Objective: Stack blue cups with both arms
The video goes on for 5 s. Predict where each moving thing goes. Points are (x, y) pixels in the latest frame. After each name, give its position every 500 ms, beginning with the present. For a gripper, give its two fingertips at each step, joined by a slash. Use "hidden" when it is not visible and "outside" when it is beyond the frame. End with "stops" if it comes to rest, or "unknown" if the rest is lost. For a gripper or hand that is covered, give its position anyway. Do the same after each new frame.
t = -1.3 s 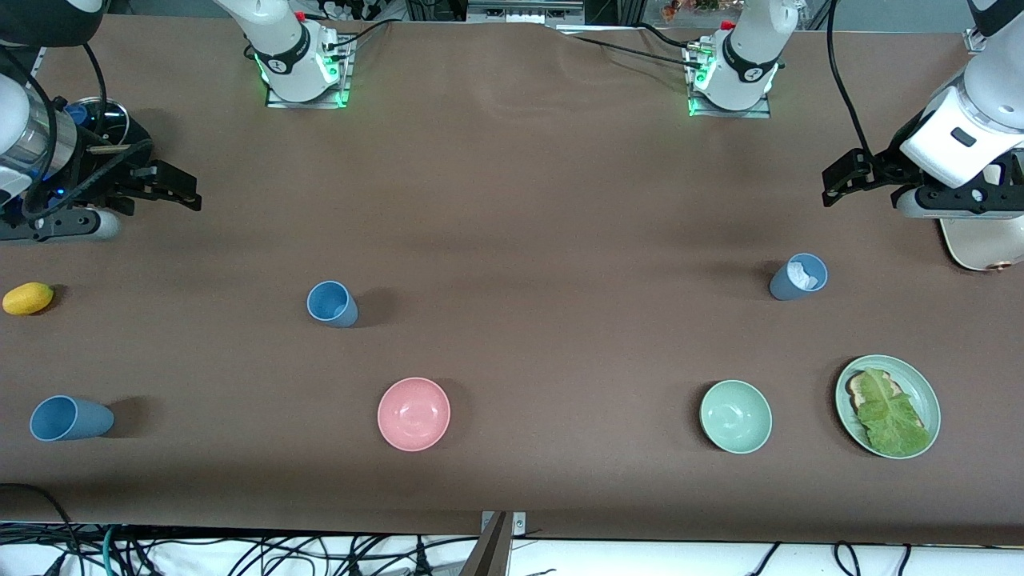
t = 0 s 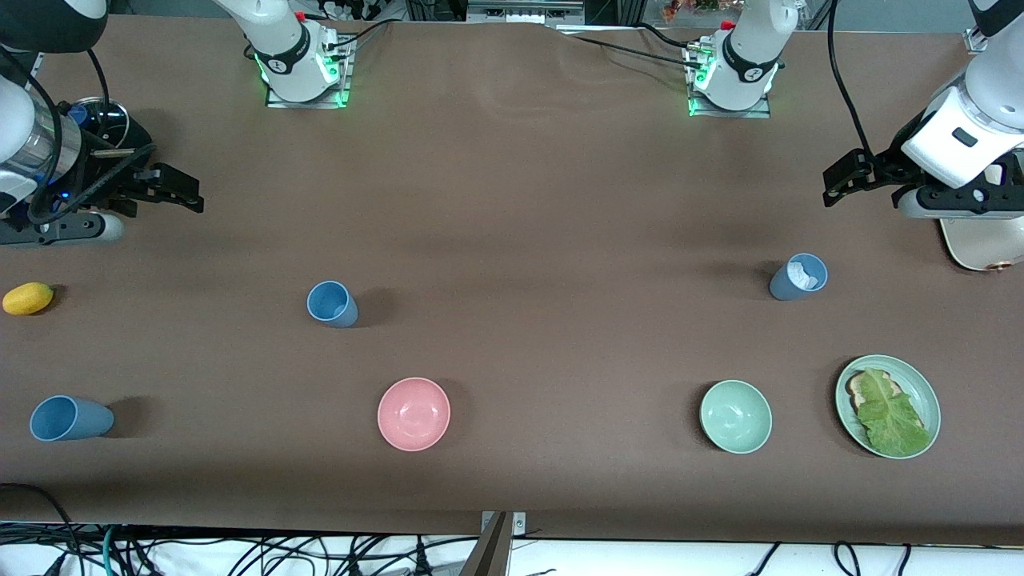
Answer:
blue cup with white inside: (798, 277) (798, 277) (798, 277) (798, 277) (798, 277) (798, 277) (798, 277) (798, 277) (796, 277) (765, 276) (660, 254)
robot's left gripper: (828, 200)/(891, 202) (828, 200)/(891, 202) (829, 200)/(892, 201) (826, 198)/(888, 199) (826, 197)/(888, 198) (871, 218)/(930, 216) (845, 260)/(894, 260) (805, 270)/(848, 274) (809, 274)/(823, 276) (785, 279)/(786, 279) (671, 253)/(671, 253)
robot's right gripper: (138, 211)/(199, 207) (139, 212)/(199, 208) (139, 212)/(199, 208) (139, 212)/(199, 208) (140, 212)/(200, 208) (140, 212)/(200, 208) (148, 215)/(207, 210) (172, 233)/(229, 228) (210, 257)/(263, 252) (248, 300)/(296, 294) (272, 315)/(317, 310)

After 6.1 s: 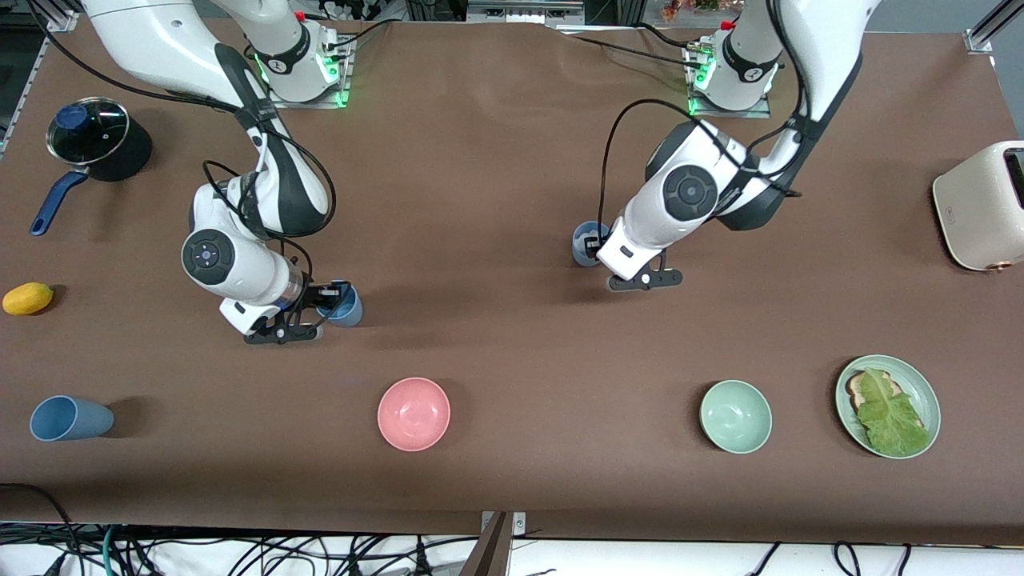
blue cup: (338, 304) (349, 300) (404, 277) (509, 236) (586, 210) (596, 220) (595, 225) stops
robot's left gripper: (599, 254)/(618, 252) (662, 239)/(716, 230) (767, 234)/(829, 236) (840, 216)/(904, 227) (838, 202)/(903, 212) stops
robot's right gripper: (319, 306)/(330, 305) (317, 309)/(319, 309) (376, 284)/(378, 284) (500, 224)/(502, 224) (566, 199)/(568, 200) (579, 210)/(581, 211) (577, 213)/(580, 213) (565, 212)/(586, 220) (495, 243)/(542, 258) (311, 268)/(369, 270) (191, 234)/(249, 233)

